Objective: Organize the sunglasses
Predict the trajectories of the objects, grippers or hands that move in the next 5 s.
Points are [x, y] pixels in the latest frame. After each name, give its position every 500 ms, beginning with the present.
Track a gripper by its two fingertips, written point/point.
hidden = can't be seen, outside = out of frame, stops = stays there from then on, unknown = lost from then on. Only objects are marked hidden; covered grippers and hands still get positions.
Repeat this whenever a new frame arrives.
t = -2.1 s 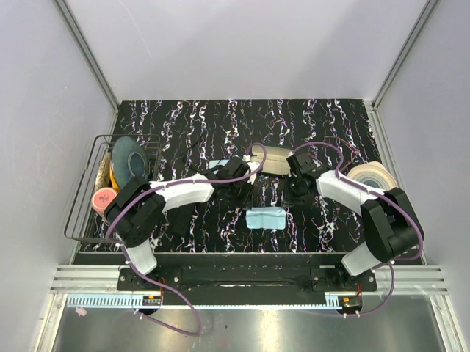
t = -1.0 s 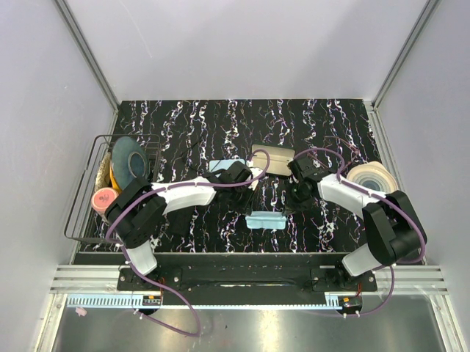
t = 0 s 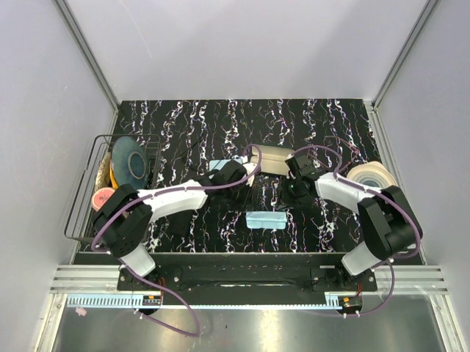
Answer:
right gripper: [276, 209]/[279, 210] [268, 211]/[271, 213] [267, 219]/[270, 221] [263, 221]/[265, 223] [260, 223]/[263, 224] [261, 223]/[265, 224] [271, 217]/[276, 219] [276, 213]/[281, 215] [279, 208]/[283, 210] stops

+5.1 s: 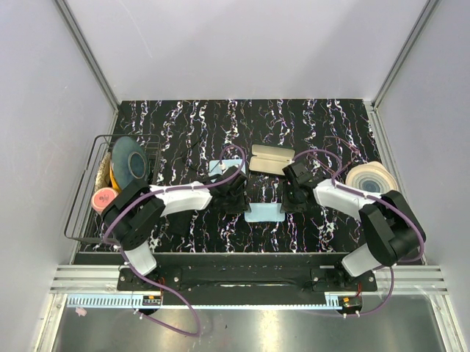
light blue cleaning cloth: [264, 213] [264, 213] [264, 213] [264, 213] [264, 213] [264, 210] [261, 193] [262, 170] [266, 162] stops
left gripper: [247, 212]/[250, 210] [247, 212]/[250, 210] [247, 213]/[250, 210] [250, 212]/[253, 210] [251, 212]/[254, 210] [251, 208]/[254, 206] [249, 189]/[253, 187] [251, 166]/[255, 164] [254, 155]/[258, 154] stops
right gripper: [281, 210]/[284, 213] [281, 210]/[284, 213] [281, 210]/[284, 213] [281, 210]/[284, 213] [281, 210]/[284, 213] [280, 209]/[284, 211] [276, 191]/[279, 193] [273, 170]/[276, 172] [276, 163]/[280, 165] stops

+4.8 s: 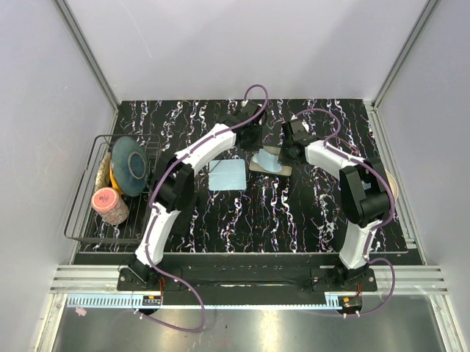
left gripper: [256, 153]/[259, 152] [256, 153]/[260, 152] [257, 153]/[261, 152] [257, 154]/[261, 153] [257, 154]/[261, 153] [253, 151]/[259, 150] [247, 153]/[253, 151] [249, 152]/[258, 150] [248, 147]/[258, 143] [251, 147]/[260, 143] [257, 149]/[265, 145]

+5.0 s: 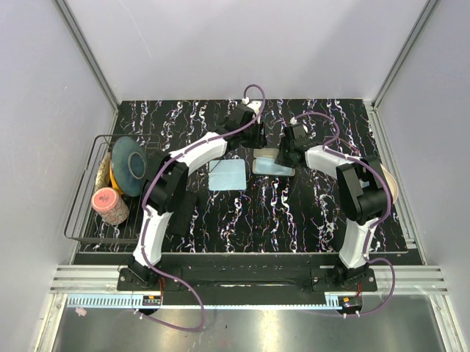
left gripper: [258, 149]/[266, 145] [258, 149]/[266, 145] [261, 147]/[268, 143] [266, 149]/[272, 145] [268, 150]/[276, 146] [268, 152]/[280, 151] [255, 134]/[263, 124] [232, 149]/[241, 141] [228, 153]/[237, 144] stops
right gripper: [275, 163]/[284, 166] [280, 168]/[289, 172] [280, 168]/[290, 172] [276, 167]/[289, 171] [275, 164]/[289, 169] [279, 161]/[291, 167] [278, 163]/[289, 169] [265, 169]/[275, 171] [263, 172]/[272, 173] stops

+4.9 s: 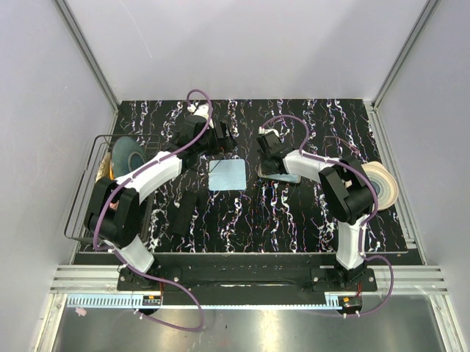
left gripper: [228, 153]/[237, 144] [229, 153]/[239, 144] [229, 153]/[239, 145] [230, 153]/[239, 145] [231, 153]/[240, 146] [250, 169]/[263, 168] [260, 169]/[269, 167] [261, 175]/[267, 173] stops
right gripper: [263, 173]/[270, 174] [263, 174]/[270, 175] [263, 175]/[270, 175] [263, 176]/[270, 176] [262, 171]/[270, 172] [282, 176]/[289, 178] [282, 175]/[289, 178] [283, 177]/[290, 179] [289, 175]/[296, 179] [291, 175]/[297, 179] [286, 174]/[293, 177]

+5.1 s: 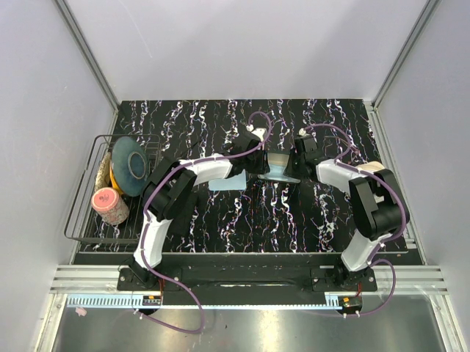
left gripper: [262, 174]/[269, 172] [262, 175]/[268, 173] [260, 176]/[265, 174] [260, 178]/[265, 176] [260, 182]/[264, 180] [259, 182]/[264, 180] [260, 177]/[265, 175] [261, 170]/[266, 169] [260, 173]/[265, 171] [259, 174]/[264, 172] [261, 172]/[269, 171]
right gripper: [284, 174]/[292, 177] [287, 177]/[293, 179] [287, 175]/[294, 178] [286, 175]/[294, 177] [286, 173]/[293, 176] [286, 172]/[293, 175] [282, 169]/[290, 172] [279, 167]/[286, 170] [279, 170]/[286, 174] [285, 174]/[292, 179] [291, 166]/[301, 172]

